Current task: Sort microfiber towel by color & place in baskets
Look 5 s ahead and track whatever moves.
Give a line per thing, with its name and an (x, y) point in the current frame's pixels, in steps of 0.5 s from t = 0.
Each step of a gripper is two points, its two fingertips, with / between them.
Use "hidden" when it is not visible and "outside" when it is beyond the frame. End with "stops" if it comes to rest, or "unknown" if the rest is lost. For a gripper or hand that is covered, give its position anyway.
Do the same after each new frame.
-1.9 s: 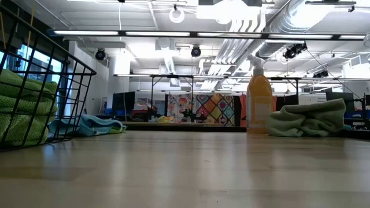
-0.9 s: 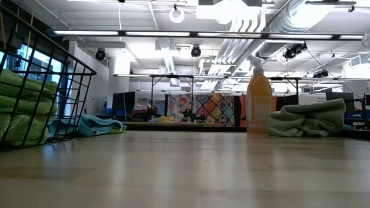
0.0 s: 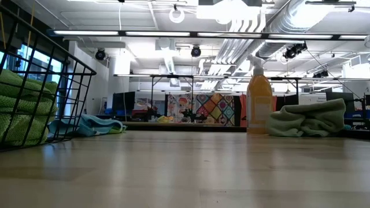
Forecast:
robot's left gripper: outside outside outside outside outside outside (115, 45)/(123, 38) (77, 99)/(91, 97) (71, 108)/(86, 108) (73, 118)/(88, 118) (86, 108)/(87, 108)
robot's right gripper: outside outside outside/(215, 23) outside outside outside outside outside outside outside outside/(202, 2)

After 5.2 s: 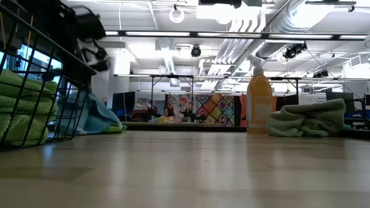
blue microfiber towel: (86, 114) (104, 84) (124, 53) (143, 23) (166, 27) (173, 29) (172, 27) (186, 26) (238, 23) (255, 13) hidden
robot's left gripper: (90, 93)/(90, 93) (103, 31)/(103, 31) (116, 6)/(116, 6) outside outside outside outside outside outside stops
robot's right gripper: outside/(202, 2) outside/(202, 2) outside/(202, 2) outside outside outside outside outside outside outside outside

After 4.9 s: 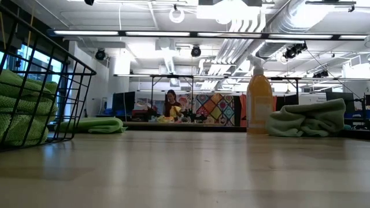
robot's right gripper: outside outside outside outside outside outside outside outside outside outside/(312, 14) outside/(225, 16)

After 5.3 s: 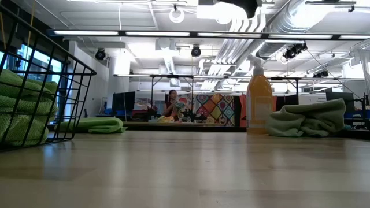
robot's left gripper: outside outside outside outside outside outside outside outside outside outside (118, 30)/(124, 22)
robot's right gripper: outside/(214, 0) outside outside outside outside outside outside outside outside outside outside

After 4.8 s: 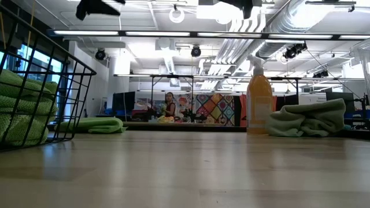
green microfiber towel: (93, 126) (93, 126) (93, 126) (94, 126) (97, 125) (110, 94) (126, 55) (140, 23) (141, 19) (126, 12) (103, 3)
robot's left gripper: (120, 13)/(124, 3) (109, 56)/(117, 52) (94, 91)/(104, 91) (90, 119)/(101, 118) (92, 132)/(99, 133) (108, 114)/(108, 114) (123, 54)/(123, 54) (134, 3)/(134, 3) (143, 2)/(143, 2) outside outside
robot's right gripper: outside outside/(212, 1) outside/(203, 10) outside/(203, 9) outside/(203, 10) outside/(202, 7) outside outside outside outside outside

